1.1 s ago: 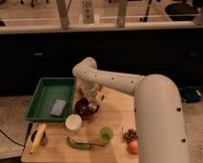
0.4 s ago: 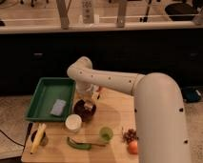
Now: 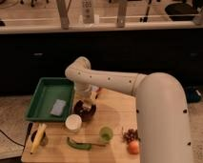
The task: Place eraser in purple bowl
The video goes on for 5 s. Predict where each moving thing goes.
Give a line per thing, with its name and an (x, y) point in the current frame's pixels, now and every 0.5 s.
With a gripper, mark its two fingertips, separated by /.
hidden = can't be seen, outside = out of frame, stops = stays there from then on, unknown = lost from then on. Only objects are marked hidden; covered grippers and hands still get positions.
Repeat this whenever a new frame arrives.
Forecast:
tan rectangular eraser: (87, 104) (85, 105) (82, 106) (83, 106) (84, 107) stops
robot's right gripper: (88, 104)/(86, 104) (91, 107)/(79, 104) (94, 107)/(74, 104) (94, 107)/(74, 104) (95, 106)/(75, 103) (96, 106)/(76, 102) stops

